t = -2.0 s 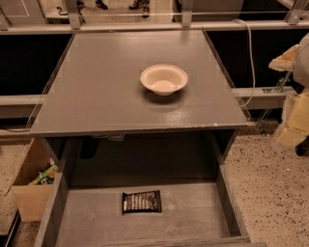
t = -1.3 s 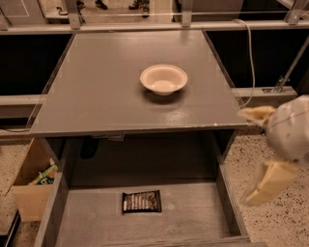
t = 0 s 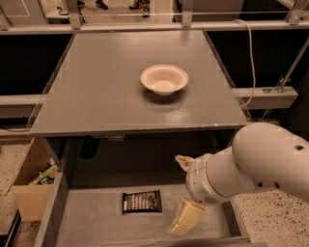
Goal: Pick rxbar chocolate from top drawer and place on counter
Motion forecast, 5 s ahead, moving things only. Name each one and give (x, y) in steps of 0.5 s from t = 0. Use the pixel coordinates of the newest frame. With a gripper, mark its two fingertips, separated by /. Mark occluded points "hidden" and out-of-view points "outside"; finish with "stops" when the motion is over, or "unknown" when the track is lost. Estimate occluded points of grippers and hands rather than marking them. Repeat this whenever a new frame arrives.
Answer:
robot gripper with yellow fingers: (176, 158)/(171, 232) (168, 160)/(162, 230) (161, 162)/(155, 227) (155, 164)/(149, 229) (150, 167)/(143, 230) (145, 170)/(137, 232) (143, 173)/(135, 234) (147, 173)/(138, 233) (146, 178)/(139, 229) (143, 186)/(137, 223) (141, 193)/(136, 217)

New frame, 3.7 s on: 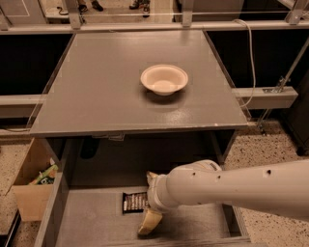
black rxbar chocolate bar: (141, 202) (140, 203) (139, 204) (138, 205) (139, 205) (140, 198) (145, 186) (152, 170) (157, 154) (149, 126) (136, 113)
robot gripper with yellow fingers: (148, 174)/(140, 233) (145, 181)/(138, 227) (142, 188)/(137, 221) (141, 193)/(136, 217) (141, 193)/(136, 217) (141, 187)/(137, 208) (145, 174)/(143, 196) (152, 157)/(150, 181) (157, 139)/(157, 165) (148, 111)/(149, 136) (135, 99)/(135, 122)

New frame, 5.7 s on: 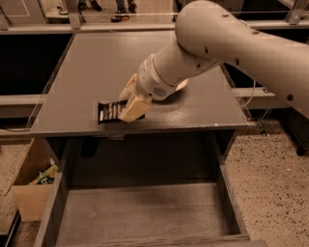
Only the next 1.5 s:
black rxbar chocolate bar: (121, 111) (117, 116) (116, 117) (116, 113)
robot gripper with yellow fingers: (120, 99)/(119, 118) (116, 103)/(115, 122) (115, 104)/(114, 123) (115, 101)/(114, 119)

